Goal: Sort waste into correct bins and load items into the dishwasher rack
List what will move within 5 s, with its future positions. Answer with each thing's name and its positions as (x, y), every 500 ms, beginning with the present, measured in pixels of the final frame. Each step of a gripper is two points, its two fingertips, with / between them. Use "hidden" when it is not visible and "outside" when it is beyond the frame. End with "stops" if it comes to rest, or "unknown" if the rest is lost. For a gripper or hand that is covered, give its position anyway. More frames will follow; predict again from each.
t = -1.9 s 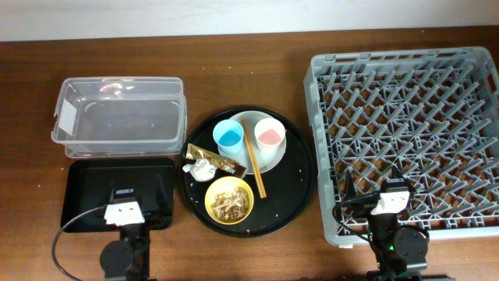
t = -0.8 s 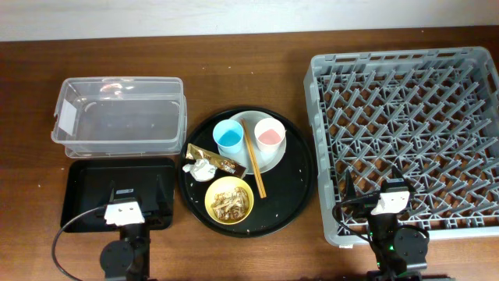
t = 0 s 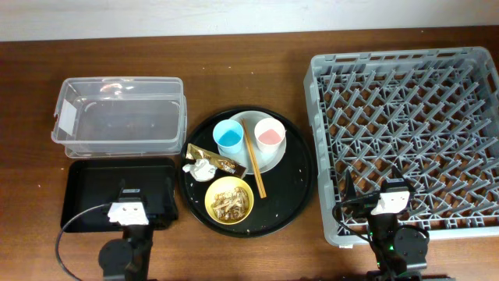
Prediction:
crumpled white napkin: (200, 169) (200, 169) hidden hidden hidden hidden (146, 136) hidden (146, 136) stops
robot's left gripper: (126, 182)/(168, 181) (135, 180)/(178, 183) (177, 170)/(199, 171) (192, 171)/(213, 170) (201, 176)/(201, 176) (146, 118)/(146, 118) (133, 124)/(152, 118) (197, 160)/(205, 156) (202, 168)/(214, 156) (211, 169)/(226, 156) (215, 168)/(221, 162)

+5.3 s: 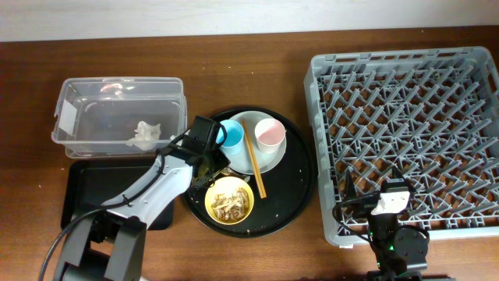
gold and brown wrapper: (218, 165) (211, 158) (179, 128) (139, 116) (145, 112) stops
yellow bowl: (229, 201) (229, 201) (229, 201) (229, 201) (229, 201) (229, 201) (229, 201) (222, 199) (186, 192) (150, 184) (123, 178)
food scraps: (230, 204) (230, 204) (230, 204) (230, 204) (230, 204) hidden hidden hidden hidden hidden (119, 186)
robot's left gripper: (209, 171)/(222, 160) (213, 170)/(213, 170) (155, 122)/(155, 122) (123, 114)/(141, 93) (203, 180)/(220, 177) (243, 201)/(258, 205) (245, 205)/(257, 208) (246, 202)/(254, 204) (245, 194)/(245, 194) (166, 171)/(166, 171) (142, 164)/(142, 164)

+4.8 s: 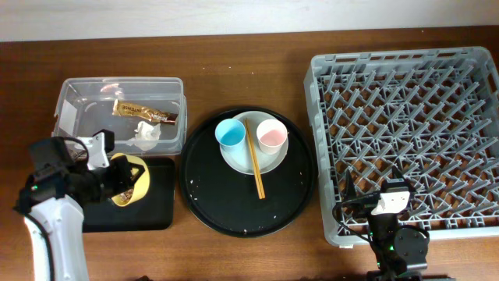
yellow bowl: (128, 180) (115, 175) (124, 174) (120, 170) (120, 171) (150, 168) (182, 173) (200, 184) (218, 196) stops
food scraps: (126, 186) (109, 187) (119, 205) (119, 201) stops
robot's left gripper: (143, 168)/(143, 168) (116, 165)/(116, 165) (122, 168)/(122, 168) (117, 163)/(117, 163) (115, 162)/(115, 162) (140, 148)/(140, 148) (222, 183)/(222, 183) (234, 196)/(234, 196) (232, 195)/(238, 196) (216, 140)/(237, 141) (201, 137)/(241, 138)

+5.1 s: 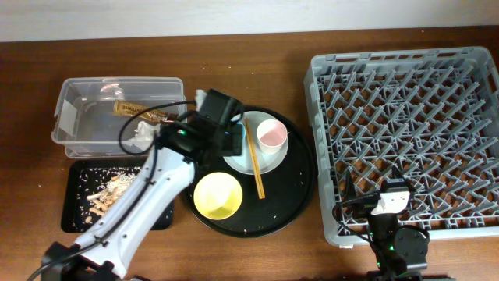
wooden chopstick: (255, 158) (255, 158) (255, 158) (255, 158) (255, 158) (255, 158) (255, 158) (255, 158) (258, 148) (263, 134) (267, 119)
robot's left gripper: (191, 136)/(231, 136) (76, 156)/(112, 133) stops
robot's right gripper: (349, 171)/(390, 167) (349, 171)/(390, 167) (344, 171)/(385, 165) (351, 175)/(393, 167) (275, 164)/(289, 162) (271, 172)/(283, 169) (256, 187)/(270, 183) (261, 186)/(273, 182) (261, 188)/(273, 184) (265, 187)/(268, 186) (265, 163)/(265, 163)

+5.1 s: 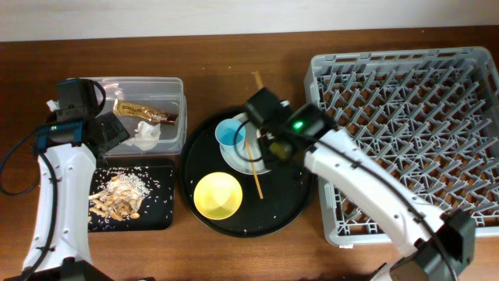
wooden chopstick: (268, 116) hidden (331, 130) stops
wooden chopstick: (253, 159) (253, 159) (253, 159) (253, 159) (253, 159) (249, 154) (245, 150) (258, 144) (297, 136) (332, 130) (332, 131)
robot's right gripper: (283, 152)/(283, 152) (345, 132)/(345, 132) (338, 140)/(347, 139) (270, 170)/(284, 167) (252, 191)/(266, 186) (255, 194)/(266, 189) (260, 190)/(260, 190) (264, 163)/(265, 163) (328, 139)/(329, 139) (337, 145)/(337, 145) (314, 148)/(324, 149)

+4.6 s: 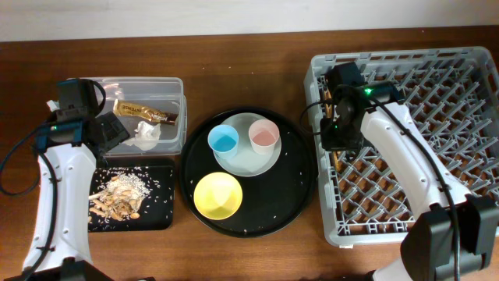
blue cup: (223, 141) (223, 141) (223, 141) hidden hidden hidden hidden hidden (328, 92) (347, 99) (355, 113)
robot's right gripper: (335, 145)/(339, 144) (301, 149)/(311, 149) (205, 154)/(219, 145) (204, 150)/(217, 141) (211, 152)/(218, 148) (214, 153)/(218, 150) (212, 133)/(212, 132) (305, 98)/(305, 98) (347, 87)/(347, 87) (356, 100)/(356, 100) (385, 116)/(385, 116)

